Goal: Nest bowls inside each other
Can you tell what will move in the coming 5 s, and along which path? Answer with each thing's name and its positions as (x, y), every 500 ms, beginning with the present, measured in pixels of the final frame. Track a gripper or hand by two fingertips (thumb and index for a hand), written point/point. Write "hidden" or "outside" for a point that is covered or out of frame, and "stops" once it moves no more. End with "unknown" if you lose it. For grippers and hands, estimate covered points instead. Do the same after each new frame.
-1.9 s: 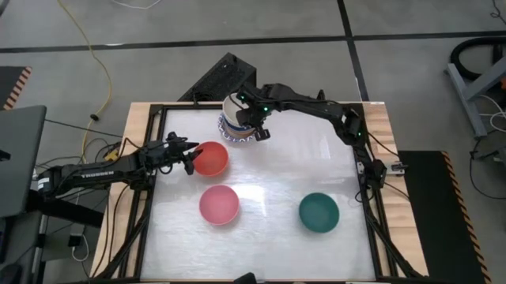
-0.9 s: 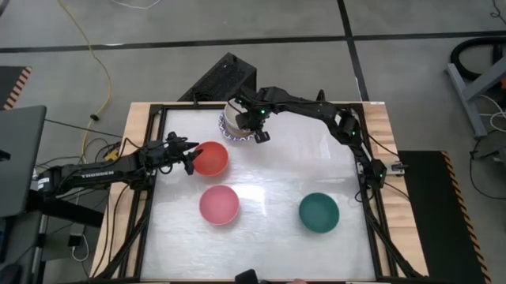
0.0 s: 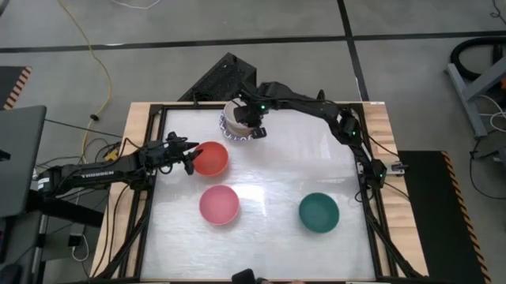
robot's left gripper: (200, 144)/(203, 149) (200, 144)/(203, 149) (200, 145)/(203, 150) (200, 145)/(203, 150) (200, 145)/(203, 150) (200, 145)/(203, 151) (200, 145)/(203, 150) (198, 133)/(202, 139) (190, 128)/(196, 135) (177, 120)/(185, 126) (175, 123)/(182, 128)
robot's right gripper: (245, 126)/(244, 122) (235, 124)/(234, 121) (233, 128)/(233, 127) (250, 123)/(249, 122) (279, 125)/(279, 124) (298, 120)/(298, 119) (319, 141)/(320, 141) (313, 157)/(313, 156) (307, 167)/(308, 163) (304, 169)/(305, 166) (304, 171)/(305, 167)

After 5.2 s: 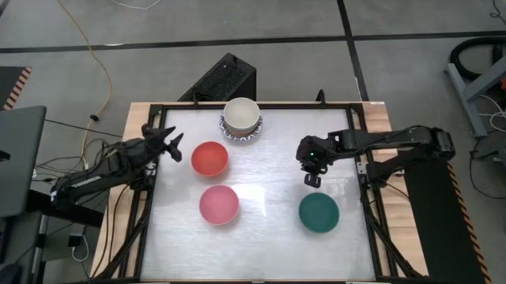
green bowl: (319, 212) (319, 212) (319, 212) (319, 212) (319, 212) (319, 212) (318, 213) (318, 215) (318, 216) (317, 220) (315, 225)
robot's right gripper: (301, 170)/(301, 166) (301, 176)/(302, 172) (308, 182)/(309, 179) (317, 182)/(319, 178) (317, 182)/(318, 178) (319, 189)/(322, 182) (318, 189)/(322, 182) (324, 194)/(328, 187) (323, 195)/(326, 188) (321, 197)/(324, 190) (322, 200)/(325, 193)

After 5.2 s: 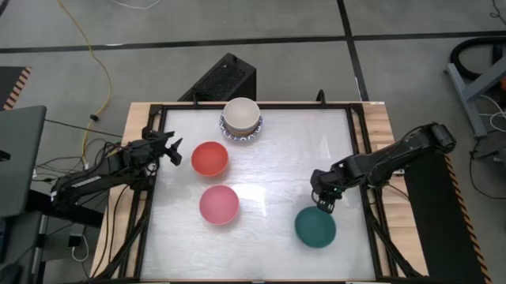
green bowl: (315, 226) (315, 227) (316, 223) (315, 224) (307, 205) (298, 186) (287, 165) (272, 140) (257, 119) (251, 108) (243, 94)
human hand: outside outside outside outside outside outside outside outside (288, 282)/(285, 270) (284, 273)/(280, 255) (275, 274)/(278, 255)
robot's right gripper: (321, 200)/(324, 192) (317, 203)/(319, 195) (319, 210)/(321, 202) (319, 210)/(321, 203) (316, 204)/(316, 203) (301, 180)/(301, 180) (288, 143)/(288, 143) (276, 116)/(276, 116) (255, 99)/(255, 99) (250, 91)/(250, 91) (247, 82)/(247, 82)

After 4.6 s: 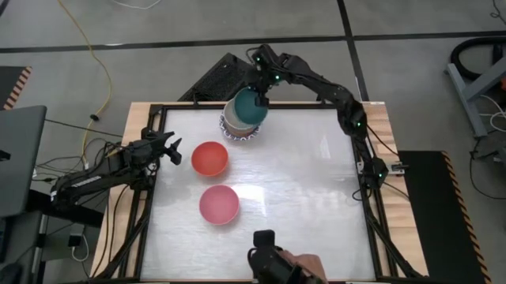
green bowl: (251, 106) (241, 92) (244, 96) (244, 101) (243, 104) (243, 107) (242, 111) stops
human hand: (283, 271)/(279, 252) (273, 275)/(277, 256) outside outside outside outside outside outside outside (271, 275)/(278, 260) (272, 276)/(279, 261)
robot's right gripper: (249, 90)/(249, 90) (246, 81)/(246, 81) (254, 88)/(254, 88) (253, 94)/(253, 94) (255, 95)/(255, 95) (253, 101)/(253, 101) (250, 101)/(252, 99) (247, 103)/(250, 99) (248, 95)/(252, 91) (248, 95)/(249, 94) (249, 96)/(250, 95)

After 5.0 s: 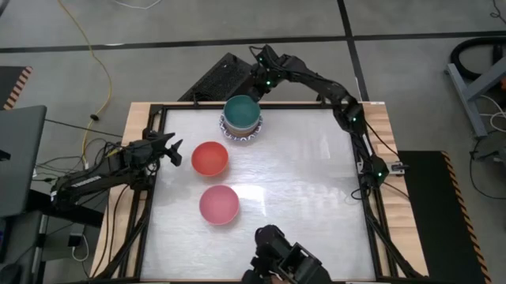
robot's right gripper: (249, 96)/(250, 95) (228, 114)/(228, 112) (223, 118)/(223, 117) (225, 119)/(225, 117) (225, 117)/(226, 115) (218, 130)/(218, 129) (212, 145)/(212, 143) (212, 153)/(212, 151) stops

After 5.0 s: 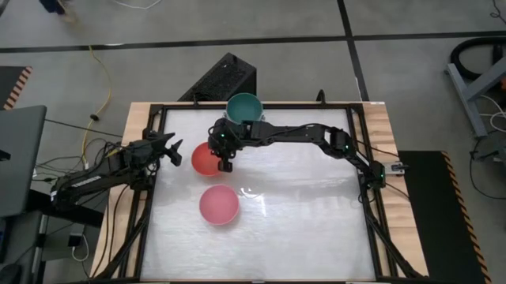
robot's right gripper: (211, 154)/(211, 152) (212, 154)/(212, 152) (211, 154)/(212, 152) (213, 150)/(213, 148) (224, 142)/(224, 140) (228, 144)/(230, 139) (227, 147)/(230, 140) (222, 150)/(226, 142) (222, 148)/(226, 141) (224, 150)/(228, 143) (224, 151)/(229, 144)

